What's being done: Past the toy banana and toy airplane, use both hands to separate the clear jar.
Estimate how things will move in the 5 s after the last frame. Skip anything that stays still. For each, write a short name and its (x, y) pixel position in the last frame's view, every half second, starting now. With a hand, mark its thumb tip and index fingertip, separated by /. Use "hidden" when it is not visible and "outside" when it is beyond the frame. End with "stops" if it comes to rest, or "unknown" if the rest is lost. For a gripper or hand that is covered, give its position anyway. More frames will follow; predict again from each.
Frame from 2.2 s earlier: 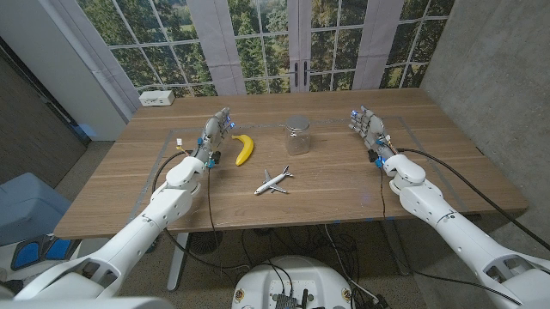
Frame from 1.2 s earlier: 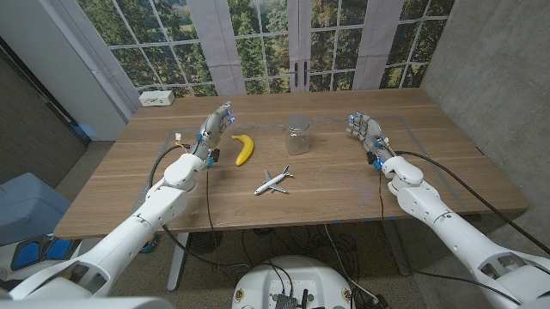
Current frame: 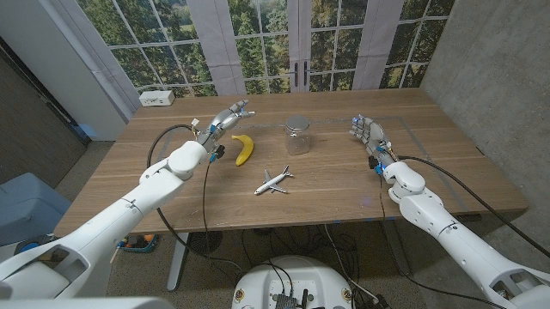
left hand: (254, 113)/(247, 101) (263, 118)/(256, 105) (272, 125)/(263, 109) (278, 130)/(269, 113) (282, 134)/(274, 116) (285, 137)/(277, 118) (291, 137)/(282, 120) (296, 138)/(287, 122) (297, 139)/(289, 123) stops
right hand: (354, 120)/(359, 115) (357, 119)/(361, 115) (357, 118)/(362, 114) (358, 117)/(362, 113) (359, 117)/(363, 113) (360, 117)/(364, 113) (362, 118)/(367, 114) stops

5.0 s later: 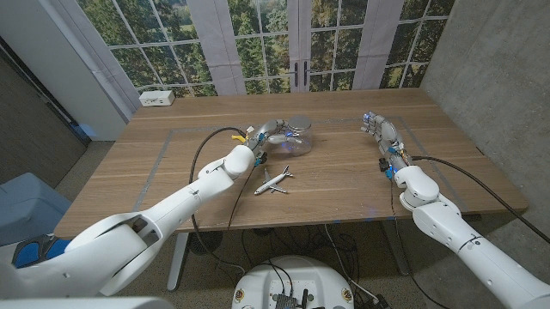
right hand: (365, 117)/(370, 112) (363, 116)/(363, 112) (359, 114)/(355, 111) (351, 112)/(346, 108) (343, 110)/(337, 107) (334, 109)/(329, 106) (327, 108)/(322, 106) (320, 107)/(316, 106) (313, 107)/(312, 106) (306, 110)/(310, 107) (302, 115)/(309, 109)

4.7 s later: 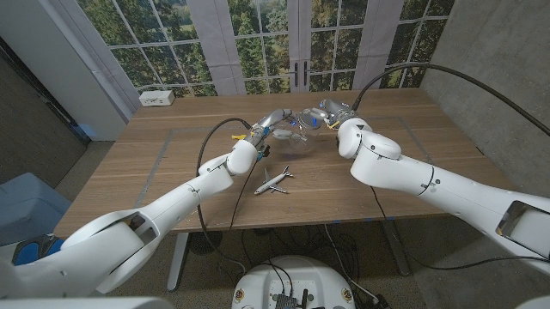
right hand: (304, 112)/(309, 107) (301, 117)/(308, 110) (299, 119)/(308, 111) (298, 120)/(306, 111) (297, 121)/(305, 110) (298, 124)/(300, 108) (302, 126)/(301, 107) (305, 126)/(305, 105) (307, 123)/(310, 103) stops

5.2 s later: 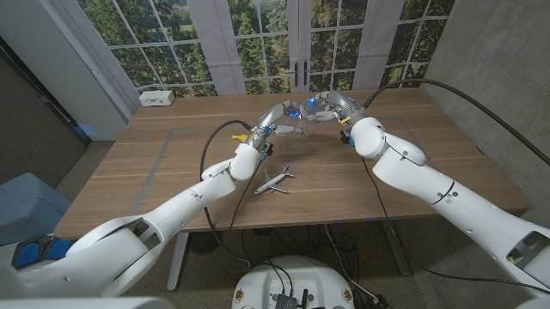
right hand: (306, 118)/(309, 101) (311, 104)/(316, 103) (309, 105)/(316, 104) (304, 108)/(315, 105) (302, 109)/(314, 107) (300, 111)/(313, 107) (300, 115)/(313, 107) (302, 114)/(312, 104) (303, 115)/(314, 106) stops

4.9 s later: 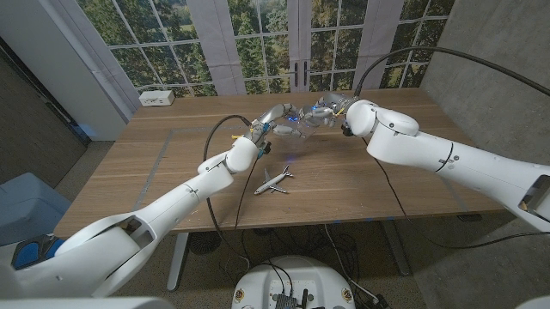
right hand: (304, 118)/(312, 105) (307, 124)/(306, 103) (307, 123)/(303, 102) (311, 124)/(305, 103) (312, 126)/(318, 106) (309, 115)/(318, 105) (304, 110)/(313, 99) (302, 111)/(311, 98) (300, 111)/(309, 101) (301, 112)/(308, 101) (304, 115)/(307, 99)

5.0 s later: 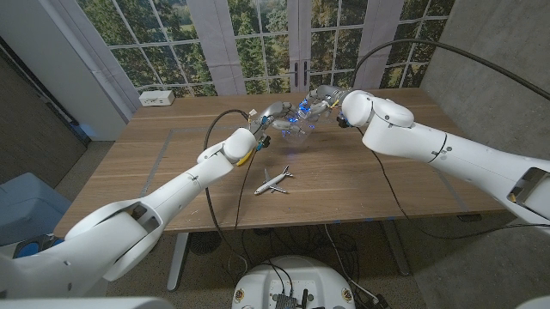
right hand: (304, 115)/(307, 99) (308, 116)/(305, 99) (310, 114)/(308, 100) (317, 115)/(326, 113) (328, 103)/(333, 96) (327, 95)/(325, 93) (312, 102)/(324, 100) (312, 106)/(322, 103) (306, 112)/(318, 102) (307, 114)/(313, 101) (309, 118)/(308, 103)

